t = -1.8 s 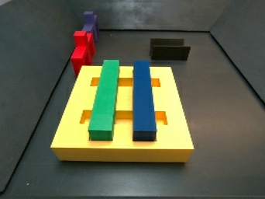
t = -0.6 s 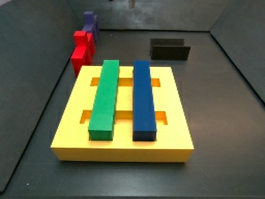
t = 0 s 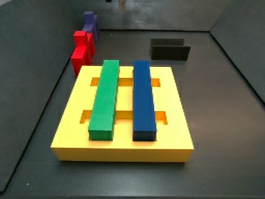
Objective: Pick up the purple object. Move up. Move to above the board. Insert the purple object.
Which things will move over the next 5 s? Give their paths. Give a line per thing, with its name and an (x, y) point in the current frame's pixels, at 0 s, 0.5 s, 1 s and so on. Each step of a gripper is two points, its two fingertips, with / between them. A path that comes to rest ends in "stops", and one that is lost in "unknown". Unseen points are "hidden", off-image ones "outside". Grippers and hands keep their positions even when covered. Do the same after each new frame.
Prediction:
robot gripper: (108, 2)/(122, 11) (106, 2)/(113, 12) (95, 7)/(98, 16) (94, 7)/(94, 16) (93, 8)/(92, 17) (92, 12)/(90, 21) (92, 14)/(88, 24) (91, 15)/(87, 24) (91, 16)/(88, 23) (91, 16)/(89, 22) (91, 16)/(89, 20)

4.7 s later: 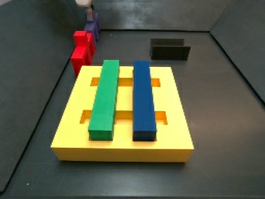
purple three-legged block: (92, 27) (91, 26) (90, 26) (89, 22) hidden hidden hidden (125, 0) (128, 0) (130, 0) (129, 8)
robot gripper: (92, 17)/(90, 21) (90, 16)/(89, 20) (89, 15)/(88, 19) (89, 10)/(87, 14) outside outside outside outside outside outside outside

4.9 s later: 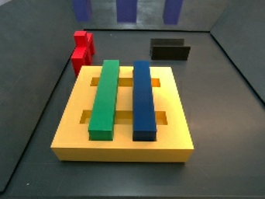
purple three-legged block: (128, 0) (134, 42) (131, 56) (128, 66) (124, 74) (120, 83) (122, 84) (123, 84) (122, 85) (120, 88) (121, 93)
robot gripper: outside (119, 24)/(149, 24) (116, 41)/(146, 41) (113, 53)/(143, 53) (109, 63)/(138, 63) (106, 73)/(134, 73) (107, 74)/(135, 74) (109, 75)/(137, 75) (107, 76)/(136, 76) (105, 79)/(133, 78) (108, 84)/(135, 84)

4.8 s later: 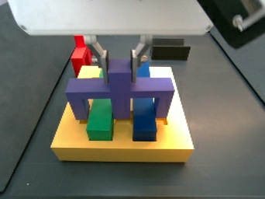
purple three-legged block: (120, 92) (122, 95) (124, 98) (125, 100) (126, 100) (126, 98) (127, 96) (127, 96) (124, 97) (125, 99) (126, 101)
robot gripper: (106, 83)/(134, 82) (109, 87)/(136, 86) (112, 91)/(138, 91) (113, 93)/(139, 93) (114, 93)/(140, 93) (115, 91)/(141, 90) (115, 88)/(142, 88) (115, 87)/(142, 87) (112, 89)/(138, 89) (114, 92)/(140, 92) (114, 94)/(140, 95)

